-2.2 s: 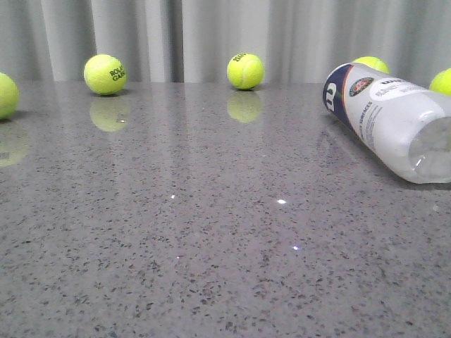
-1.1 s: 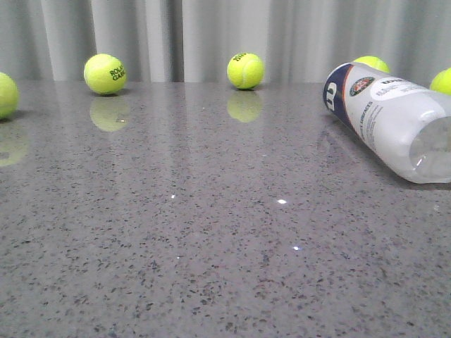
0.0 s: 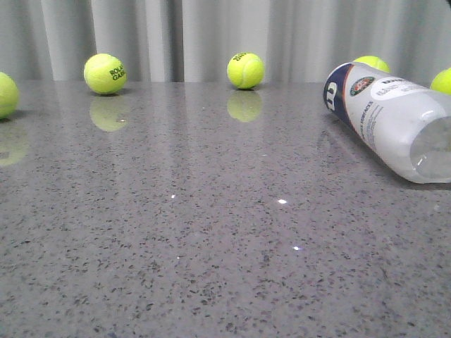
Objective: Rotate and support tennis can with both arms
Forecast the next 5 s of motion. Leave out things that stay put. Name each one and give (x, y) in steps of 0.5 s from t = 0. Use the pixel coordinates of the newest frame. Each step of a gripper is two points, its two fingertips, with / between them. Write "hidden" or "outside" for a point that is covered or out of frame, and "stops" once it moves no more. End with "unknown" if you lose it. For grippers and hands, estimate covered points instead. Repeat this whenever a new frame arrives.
Wilson tennis ball can: (395, 120) (395, 120) (384, 97) (338, 38) (250, 117) (245, 123) stops
robot's right gripper: outside (385, 132)/(441, 134) (382, 155)/(427, 156) (330, 100)/(350, 80) (263, 178)/(263, 148) (257, 195)/(258, 158) (259, 183)/(260, 147) (262, 171)/(262, 134) (265, 166)/(265, 129) (278, 76)/(301, 51) outside

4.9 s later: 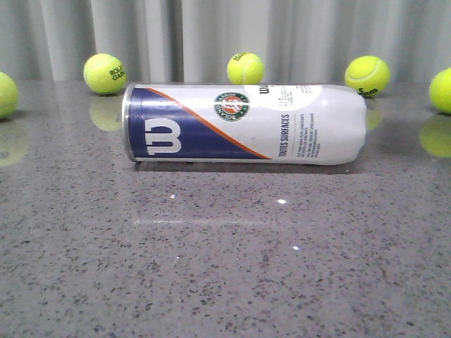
robot's left gripper: outside outside outside outside outside outside outside outside (29, 83)/(61, 47) (115, 148)/(138, 110) (160, 155)/(177, 122)

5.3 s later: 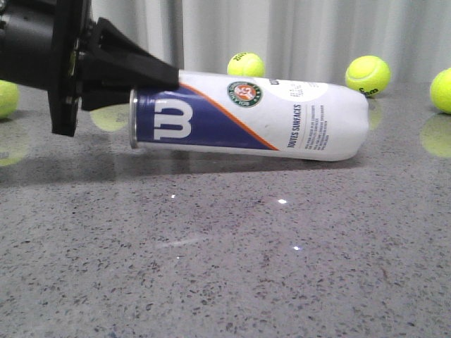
Wilson tennis ball can: (249, 115) (140, 85) (30, 55) (7, 100) (10, 101) (23, 83) (37, 73) (53, 73) stops
robot's left gripper: (173, 129)/(175, 124) (82, 31)/(82, 29) outside outside outside (1, 12)/outside outside outside outside outside outside

